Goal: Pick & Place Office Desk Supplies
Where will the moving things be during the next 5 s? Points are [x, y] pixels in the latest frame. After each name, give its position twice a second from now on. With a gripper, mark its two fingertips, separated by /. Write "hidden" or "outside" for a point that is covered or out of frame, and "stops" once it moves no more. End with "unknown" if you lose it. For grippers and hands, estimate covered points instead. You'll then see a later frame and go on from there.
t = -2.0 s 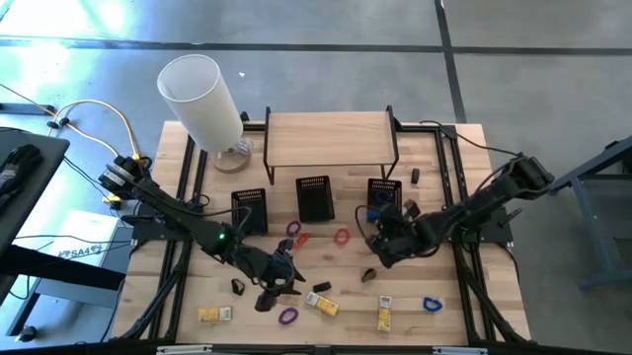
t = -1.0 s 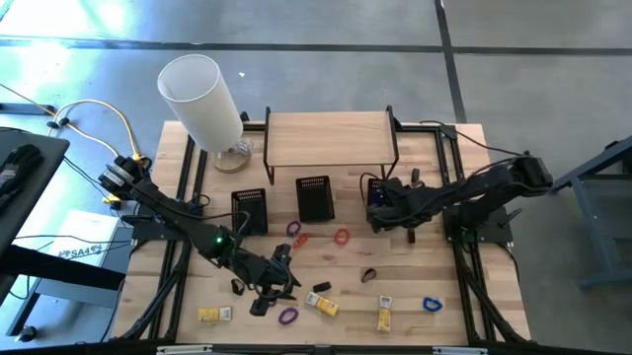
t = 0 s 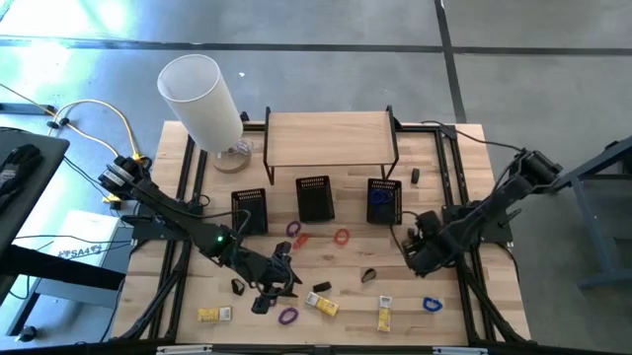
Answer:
black eraser: hidden hidden hidden hidden hidden hidden hidden [354, 268] [350, 271] [347, 273] [337, 271]
robot's left gripper: [302, 285]/[298, 297] [302, 285]/[298, 297] [304, 281]/[300, 293] [304, 281]/[300, 293] [304, 281]/[300, 293] [304, 281]/[300, 293] [302, 284]/[298, 296] [313, 270]/[310, 283] [316, 262]/[314, 275] [320, 261]/[318, 274] [324, 253]/[323, 272]
robot's right gripper: [420, 239]/[432, 234] [409, 238]/[421, 234] [404, 238]/[415, 233] [400, 239]/[410, 234] [400, 239]/[411, 233] [404, 235]/[406, 235] [386, 263]/[387, 263] [352, 273]/[352, 273] [349, 277]/[349, 277] [349, 276]/[349, 276] [339, 277]/[339, 276]

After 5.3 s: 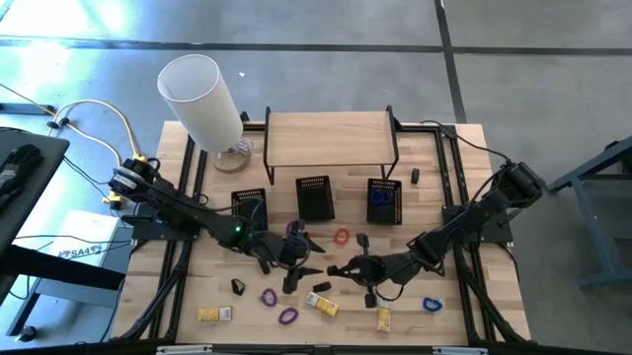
black eraser: [332, 270] [332, 274] [329, 268] [329, 267] [330, 266] [326, 264] [319, 261] [312, 258] hidden hidden hidden
robot's left gripper: [325, 253]/[323, 272] [326, 256]/[323, 275] [333, 254]/[331, 274] [336, 253]/[334, 273] [336, 258]/[334, 272] [334, 264]/[334, 266] [334, 266]/[334, 266] [321, 258]/[321, 258] [267, 218]/[267, 218] [245, 199]/[245, 200] [244, 201]/[245, 201]
robot's right gripper: [335, 275]/[335, 275] [334, 277]/[333, 277] [331, 272]/[331, 272] [332, 271]/[332, 271] [332, 271]/[332, 271] [331, 268]/[331, 268] [331, 267]/[330, 259] [334, 277]/[333, 260] stops

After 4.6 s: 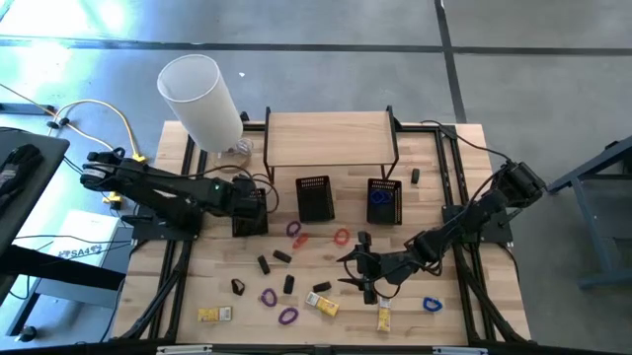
yellow and white packet: [384, 314] [384, 314] [384, 314] [384, 314] [384, 314] [384, 314] [384, 314] [384, 314] [384, 314] [384, 314] [372, 303]
robot's left gripper: [244, 199]/[245, 199] [244, 201]/[245, 201] [241, 199]/[247, 204] [240, 198]/[249, 205] [259, 217]/[264, 227] [262, 225]/[267, 236] [262, 228]/[266, 240] stops
robot's right gripper: [338, 279]/[337, 263] [337, 277]/[336, 260] [337, 277]/[337, 261] [338, 282]/[337, 266] [372, 322]/[368, 311] [384, 318]/[393, 313] [385, 302]/[397, 300] [380, 307]/[393, 306] [377, 312]/[389, 311] [378, 310]/[388, 307] [369, 311]/[371, 310]

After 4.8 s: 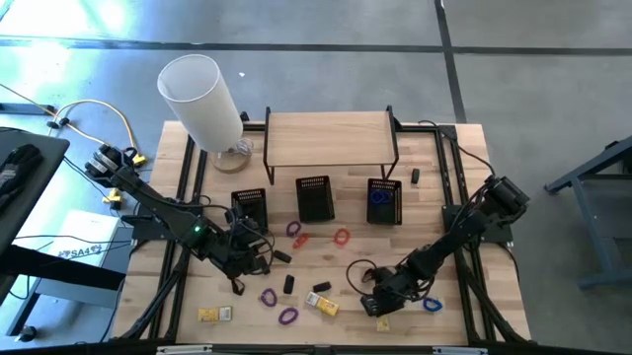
yellow and white packet: [383, 314] [356, 287] [330, 242] [318, 209] [318, 203] [314, 209] stops
robot's right gripper: [379, 308]/[381, 308] [353, 297]/[354, 296] [323, 237]/[324, 236] [315, 208]/[316, 207] [314, 203]/[318, 198] [307, 196]/[311, 190] [314, 221]/[314, 214] [373, 294]/[371, 287] [353, 298]/[351, 289] [343, 292]/[339, 280] [346, 301]/[338, 279]

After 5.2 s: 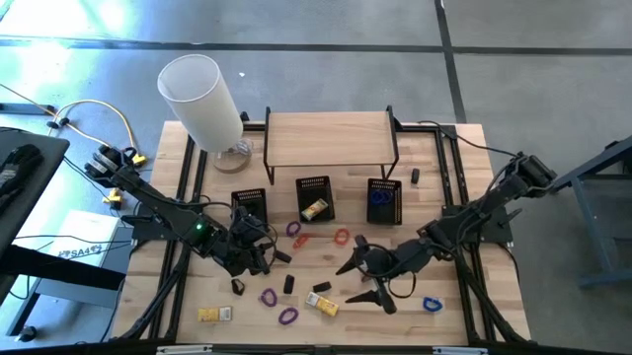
black binder clip: hidden hidden [368, 275] [368, 275] [368, 275] [363, 275] [356, 274] [346, 273] [335, 266] [332, 260] [331, 257]
robot's left gripper: [271, 230]/[275, 241] [271, 230]/[275, 241] [271, 230]/[275, 241] [271, 230]/[275, 241] [271, 229]/[275, 241] [272, 229]/[276, 240] [275, 230]/[279, 241] [302, 243]/[304, 256] [323, 259]/[322, 270] [331, 254]/[330, 267] [331, 254]/[331, 267]
robot's right gripper: [347, 303]/[337, 277] [364, 305]/[357, 282] [376, 289]/[375, 271] [379, 284]/[377, 267] [377, 282]/[376, 266] [369, 282]/[367, 266] [367, 277]/[366, 273] [346, 275]/[346, 274] [337, 264]/[337, 264] [335, 261]/[335, 261] [334, 256]/[334, 256]

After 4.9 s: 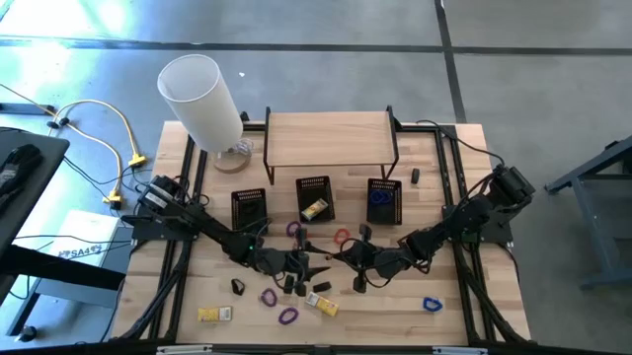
black binder clip: [331, 257] [331, 257] [331, 257] [327, 257] [295, 244] hidden hidden hidden hidden [252, 219] [252, 219]
robot's left gripper: [331, 254]/[331, 267] [331, 254]/[331, 263] [332, 257]/[332, 257] [324, 257]/[324, 257] [277, 234]/[277, 234] [243, 211]/[243, 211] [245, 208]/[247, 209] [244, 206]/[251, 211] [246, 243]/[250, 252] [229, 268]/[226, 279] [231, 267]/[228, 277]
robot's right gripper: [334, 256]/[334, 256] [334, 257]/[334, 257] [334, 260]/[334, 260] [336, 277]/[337, 260] stops

